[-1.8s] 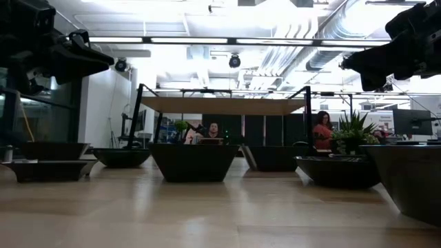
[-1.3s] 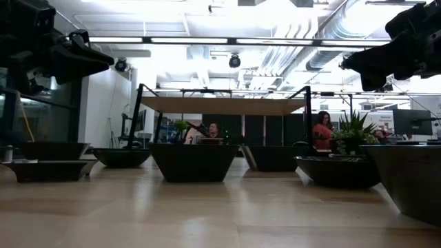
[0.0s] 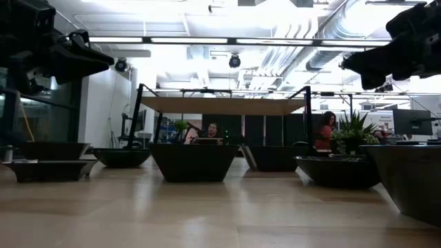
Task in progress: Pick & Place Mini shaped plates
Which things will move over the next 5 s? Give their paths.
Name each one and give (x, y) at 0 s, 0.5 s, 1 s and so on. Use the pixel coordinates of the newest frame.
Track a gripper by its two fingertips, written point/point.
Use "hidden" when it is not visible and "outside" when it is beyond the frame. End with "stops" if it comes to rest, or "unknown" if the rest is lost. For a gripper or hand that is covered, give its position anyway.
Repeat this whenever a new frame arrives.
robot's right gripper: (349, 61)/(343, 65) (346, 36)/(341, 43) (337, 35)/(337, 41) (326, 53)/(327, 57) (397, 80)/(400, 82) outside outside (415, 73)/(420, 82) outside outside outside

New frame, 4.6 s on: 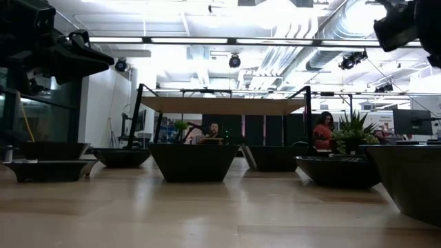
small square black dish: hidden hidden hidden hidden hidden hidden hidden hidden (424, 108) (365, 75) (301, 57)
robot's right gripper: outside outside outside outside outside outside outside outside (437, 107)/(437, 107) (365, 56)/(365, 56) (296, 44)/(296, 44)

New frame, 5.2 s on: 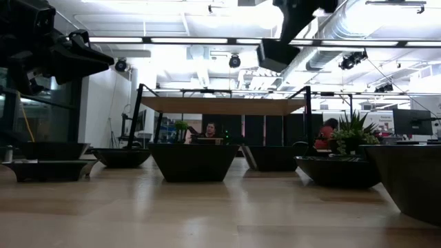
small square black dish: (278, 56) (266, 70) (270, 82) (274, 94) (274, 95) stops
robot's right gripper: (282, 49)/(282, 49) (268, 67)/(268, 67) (269, 88)/(269, 88) (275, 90)/(275, 90) (277, 91)/(277, 91) (278, 92)/(278, 91) (281, 92)/(279, 90) (291, 72)/(289, 71) (304, 62)/(302, 66) (347, 83)/(344, 86) (365, 117)/(369, 119)

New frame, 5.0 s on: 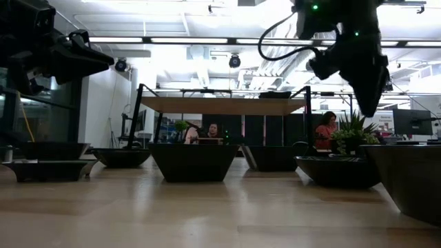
shallow oval black dish: (367, 166) (367, 166) (367, 166) (367, 166) (367, 166) (367, 166) (367, 166) (367, 166) (361, 154) (339, 115) (284, 53)
robot's right gripper: (365, 117)/(369, 119) (373, 145)/(382, 147) (367, 147)/(377, 151) (374, 149)/(384, 152) (377, 148)/(389, 151) (381, 153)/(394, 157) (375, 156)/(388, 160) (380, 162)/(387, 164) (380, 161)/(380, 161) (349, 111)/(349, 111) (290, 45)/(290, 45)

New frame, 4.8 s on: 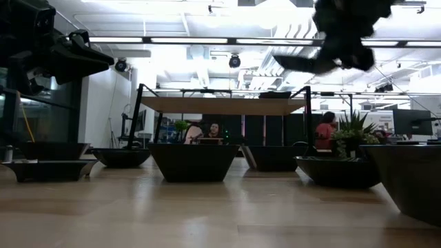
shallow oval black dish: (305, 65) (252, 37) (240, 52) (228, 68) (222, 79) (227, 84) (229, 86) (228, 92) stops
robot's right gripper: (312, 67)/(312, 67) (260, 39)/(260, 39) (233, 70)/(233, 70) (228, 74)/(229, 74) (237, 82)/(237, 82) (240, 84)/(241, 84) (241, 84)/(242, 85) (241, 87)/(241, 87) (240, 93)/(240, 93) (233, 80)/(238, 83) (235, 70)/(236, 71)

